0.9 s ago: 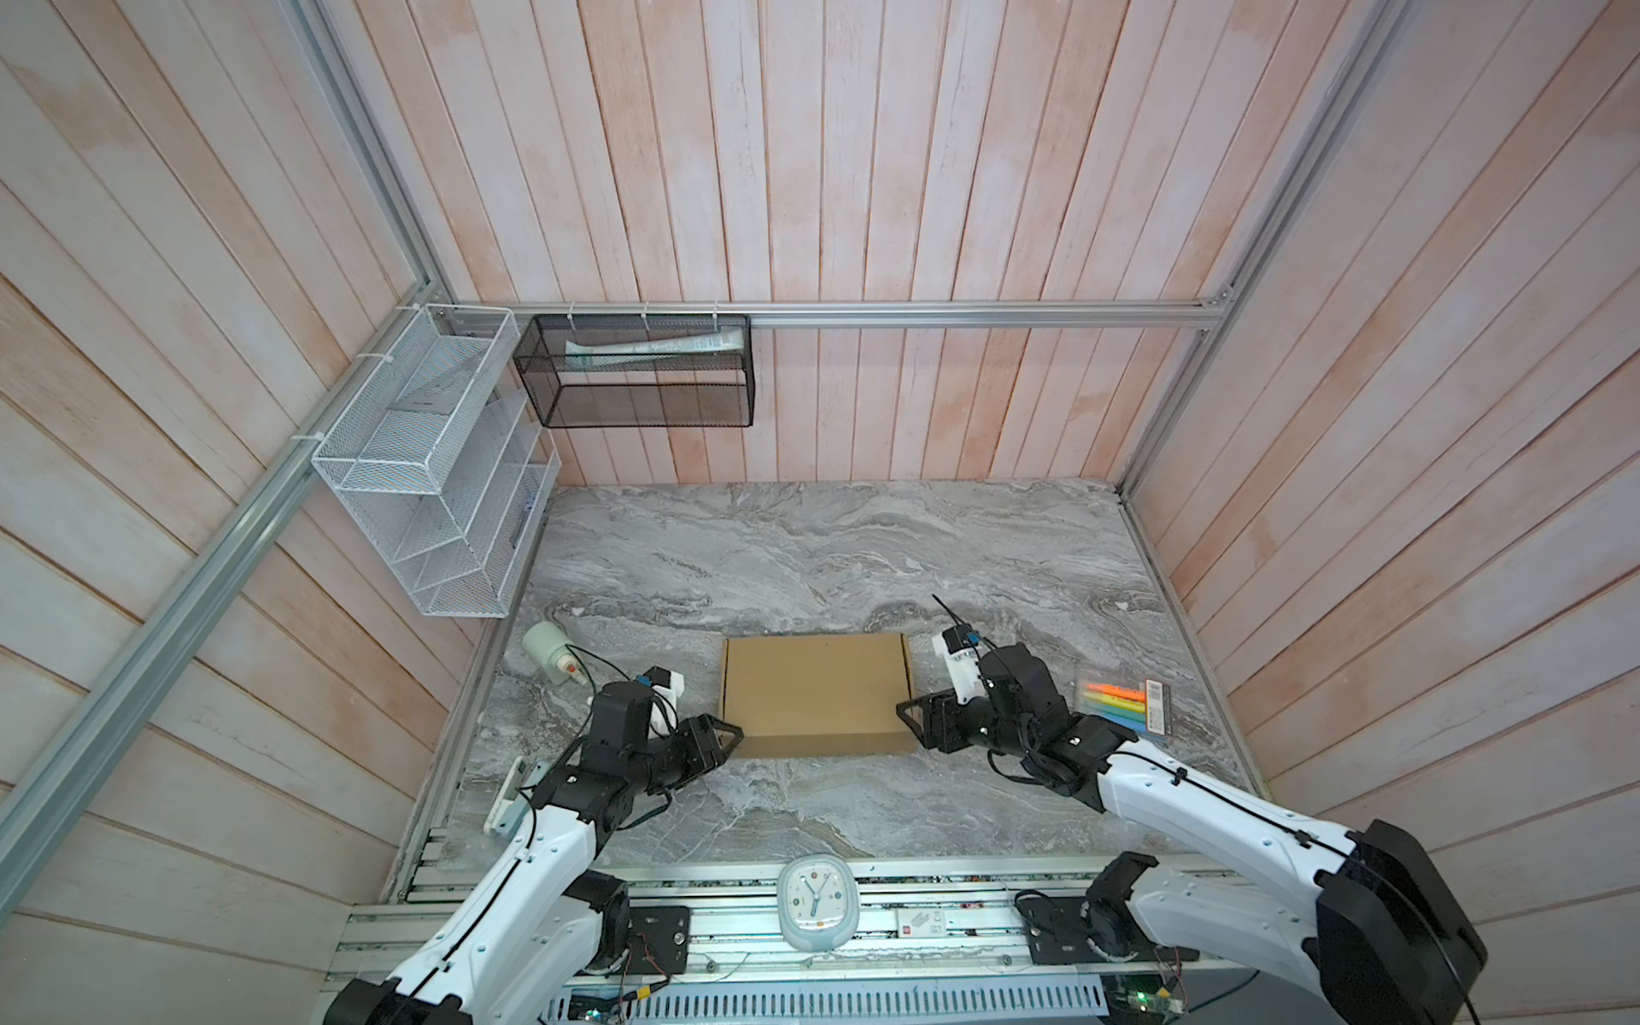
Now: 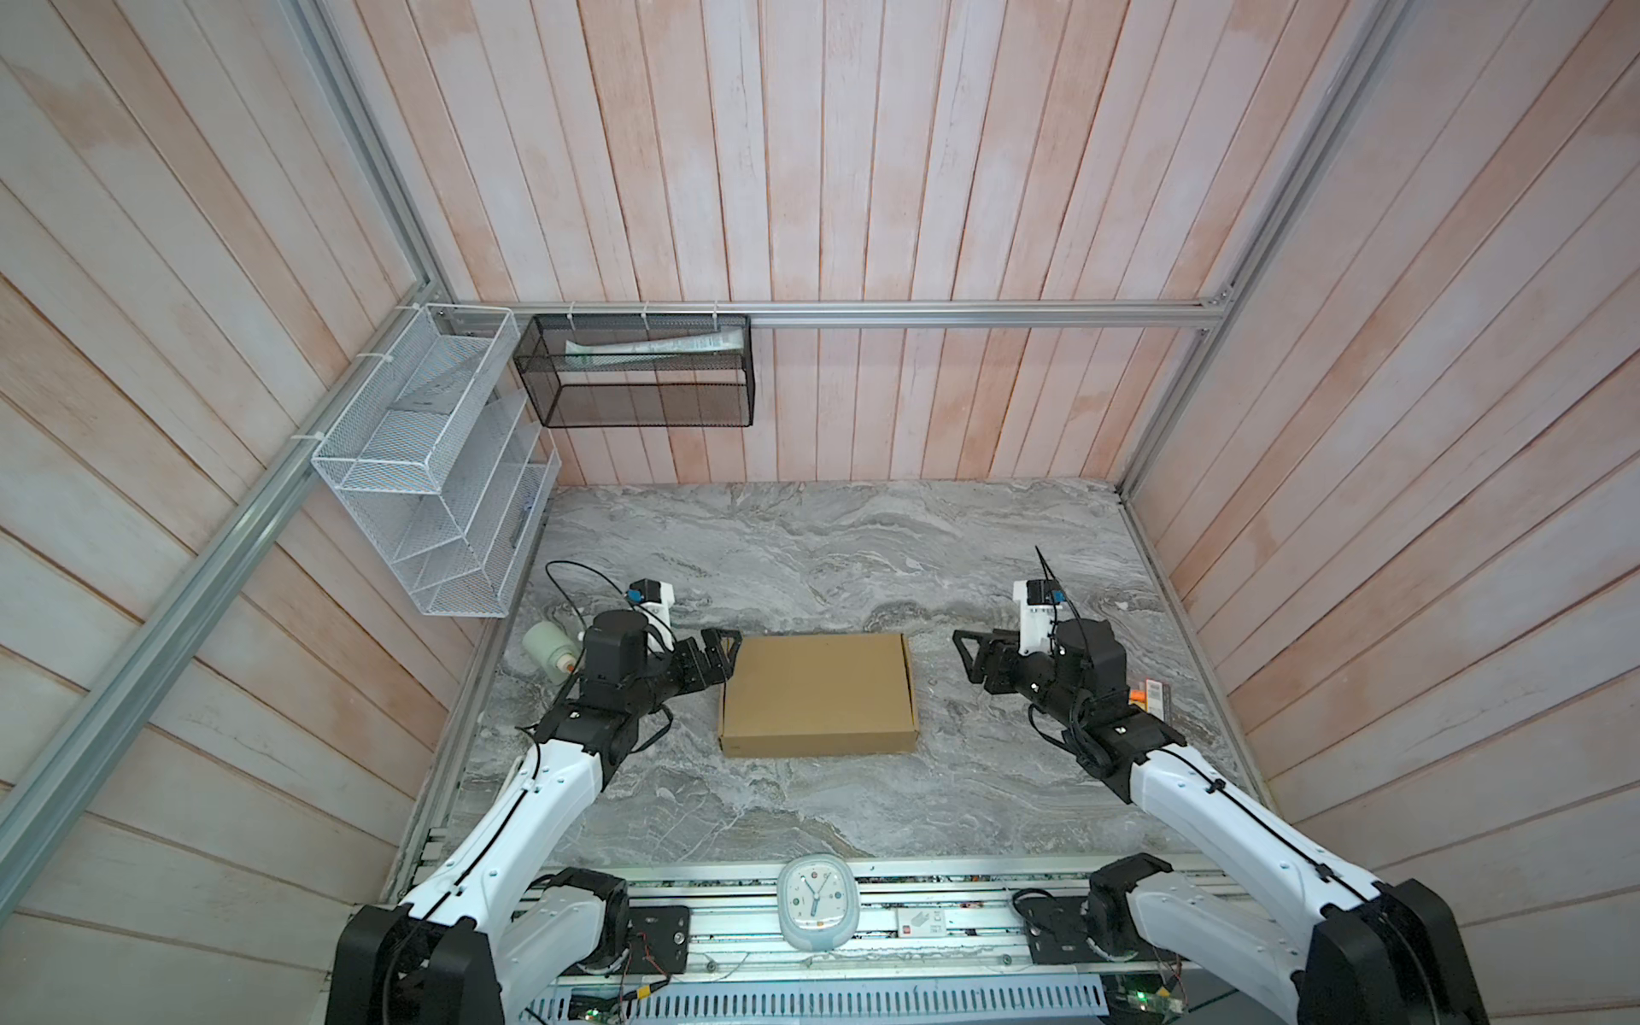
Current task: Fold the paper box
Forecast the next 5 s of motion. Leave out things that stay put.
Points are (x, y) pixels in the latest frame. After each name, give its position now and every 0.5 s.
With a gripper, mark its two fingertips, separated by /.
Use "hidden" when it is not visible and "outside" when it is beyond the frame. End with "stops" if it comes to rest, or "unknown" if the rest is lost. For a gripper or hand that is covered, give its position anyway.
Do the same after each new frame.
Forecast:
left gripper: (741, 635)/(710, 630) (705, 607)/(666, 615) (669, 616)/(604, 613) (652, 617)/(576, 618) (654, 613)/(575, 616) stops
right gripper: (953, 633)/(989, 630) (987, 630)/(1033, 633) (1010, 626)/(1070, 632) (1022, 622)/(1090, 629) (1037, 619)/(1109, 627) (1055, 623)/(1130, 630) (1067, 634)/(1144, 638) (1059, 633)/(1136, 633) (1053, 612)/(1130, 615) stops

